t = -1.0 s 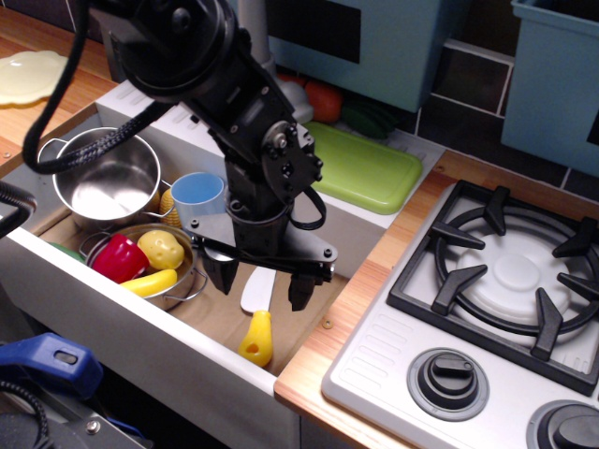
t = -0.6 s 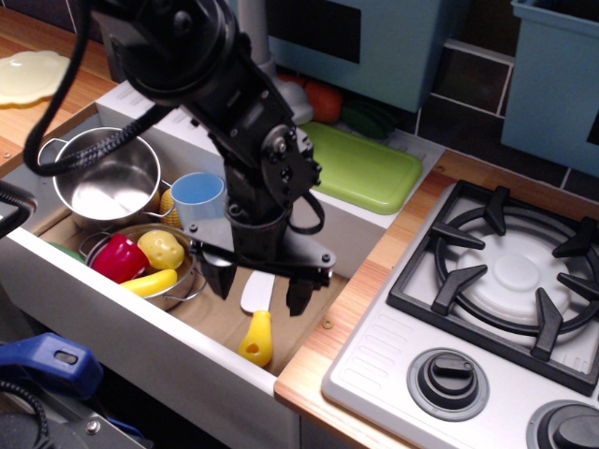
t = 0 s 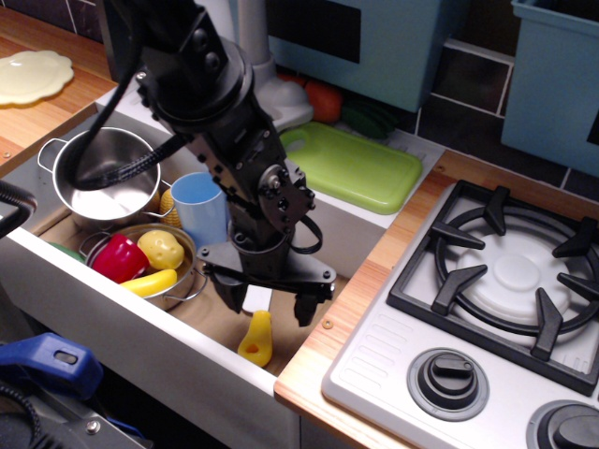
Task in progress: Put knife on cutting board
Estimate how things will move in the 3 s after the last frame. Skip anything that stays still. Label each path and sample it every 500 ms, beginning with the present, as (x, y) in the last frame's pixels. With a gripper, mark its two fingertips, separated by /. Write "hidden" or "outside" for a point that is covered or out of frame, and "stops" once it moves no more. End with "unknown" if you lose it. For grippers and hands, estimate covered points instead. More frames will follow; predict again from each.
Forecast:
yellow-handled toy knife: (257, 312) (266, 312) (273, 305) (268, 297) (267, 280) (285, 251) (319, 209)
black robot gripper: (237, 312)/(303, 326) (249, 328)/(310, 333) (255, 329)/(296, 330) (250, 317)/(284, 321) (246, 298)/(282, 305) (264, 270)/(301, 278) (298, 224)/(335, 235)

